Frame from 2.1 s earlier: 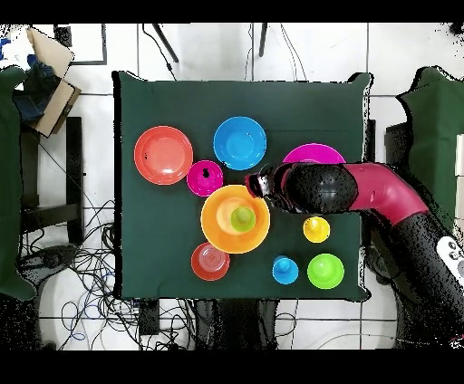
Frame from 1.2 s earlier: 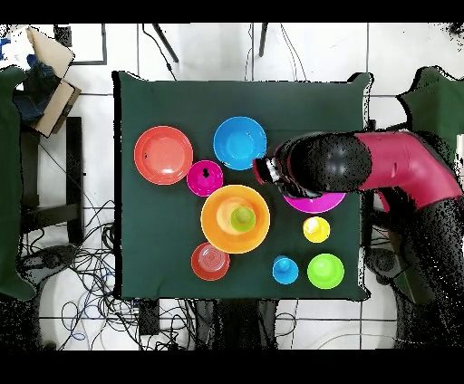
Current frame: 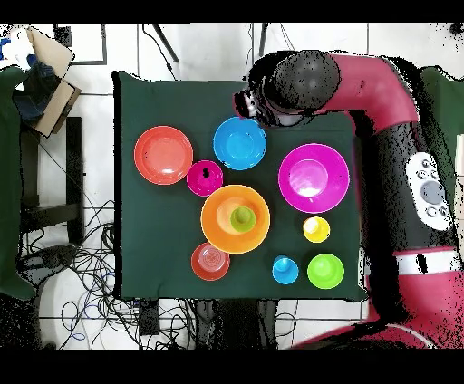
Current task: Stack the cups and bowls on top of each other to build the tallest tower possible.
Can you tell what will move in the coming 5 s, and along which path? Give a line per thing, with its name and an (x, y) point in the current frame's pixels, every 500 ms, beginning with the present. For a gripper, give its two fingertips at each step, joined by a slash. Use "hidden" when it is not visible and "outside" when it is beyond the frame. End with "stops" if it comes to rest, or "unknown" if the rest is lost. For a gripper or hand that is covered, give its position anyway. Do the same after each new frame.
gripper: (246, 104)/(262, 100) (229, 103)/(244, 99) (248, 105)/(263, 103) (265, 104)/(280, 101) (269, 103)/(284, 101) (264, 107)/(278, 106) (258, 114)/(272, 113) (264, 118)/(277, 116) (282, 117)/(297, 115) (288, 128)/(303, 127) (281, 132)/(296, 130)

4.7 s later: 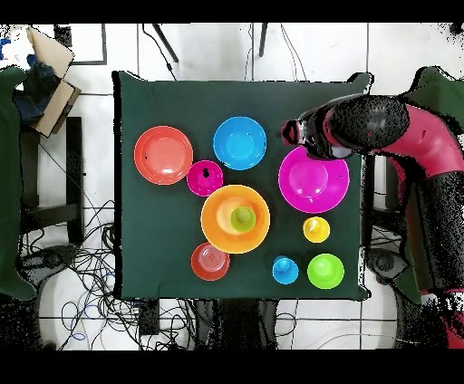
gripper: (286, 132)/(300, 131) (279, 130)/(293, 128) (272, 133)/(286, 131) (262, 141)/(275, 138) (261, 145)/(274, 142) (274, 150)/(288, 147) (286, 151)/(301, 148) (283, 154)/(297, 151) (275, 162)/(288, 159) (268, 166)/(281, 162) (276, 175)/(288, 173)

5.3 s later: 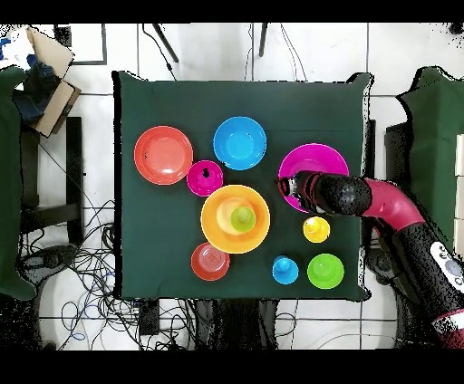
large magenta bowl: (314, 178) (314, 178) (299, 178) (299, 178) (303, 182) (304, 183) (306, 181) (309, 177) stops
gripper: (278, 178)/(290, 175) (275, 178)/(287, 175) (262, 178)/(274, 174) (261, 178)/(272, 174) (264, 176)/(276, 172) (265, 175)/(277, 172) (268, 174)/(276, 172) (273, 172)/(279, 170) (274, 171)/(280, 169) (272, 169)/(280, 166) (269, 168)/(281, 164)

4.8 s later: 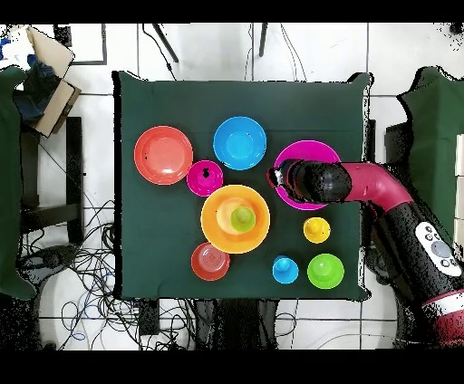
large magenta bowl: (307, 175) (307, 175) (303, 174) (302, 174) (302, 175) (300, 172) (293, 167) (286, 167) (286, 166) (294, 162) (302, 164)
gripper: (270, 168)/(282, 164) (267, 167)/(277, 163) (269, 165)/(269, 165) (269, 162)/(271, 161) (264, 163)/(276, 158) (260, 165)/(272, 161) (255, 161)/(267, 157) (253, 166)/(264, 162) (254, 168)/(266, 163) (257, 168)/(269, 163) (267, 165)/(280, 161)

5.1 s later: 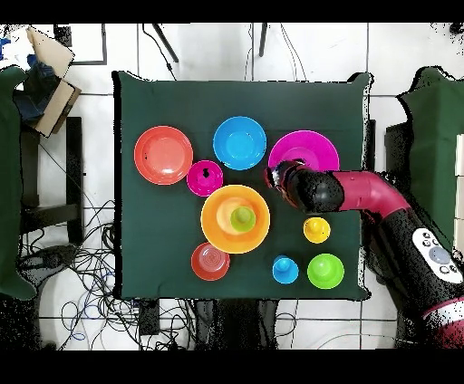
large magenta bowl: (304, 165) (304, 165) (303, 165) (293, 168) (292, 164) (301, 166) stops
gripper: (269, 165)/(282, 161) (271, 165)/(284, 161) (259, 168)/(272, 164) (249, 168)/(261, 164) (250, 170)/(262, 166) (260, 167)/(272, 164) (265, 167)/(278, 164) (268, 167)/(281, 163) (270, 166)/(283, 163) (268, 166)/(281, 162) (262, 165)/(274, 161)

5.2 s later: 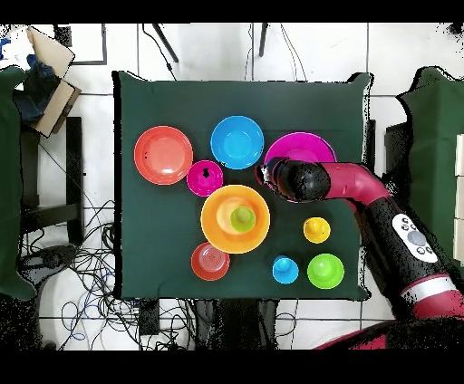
large magenta bowl: (300, 167) (292, 159) (291, 157) (296, 165) (300, 170) stops
gripper: (258, 165)/(270, 161) (254, 165)/(263, 162) (255, 163)/(262, 161) (257, 161)/(268, 158) (268, 161)/(281, 157) (289, 161)/(303, 158) (280, 172)/(294, 168) (249, 179)/(263, 173) (242, 185)/(255, 180) (240, 189)/(253, 184) (260, 190)/(273, 186)

